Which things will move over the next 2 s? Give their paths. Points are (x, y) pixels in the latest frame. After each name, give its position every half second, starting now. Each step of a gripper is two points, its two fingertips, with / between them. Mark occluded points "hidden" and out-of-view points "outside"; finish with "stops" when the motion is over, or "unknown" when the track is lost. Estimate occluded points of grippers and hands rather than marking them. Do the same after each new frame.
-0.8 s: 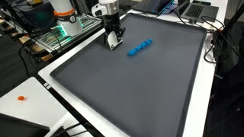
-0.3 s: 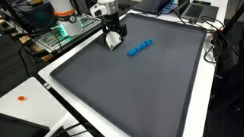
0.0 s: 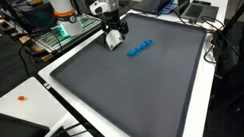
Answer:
gripper: (111, 38)/(124, 39) (108, 32)/(123, 32) (110, 25)/(126, 23) (117, 21)/(132, 16) (123, 18)/(137, 13)

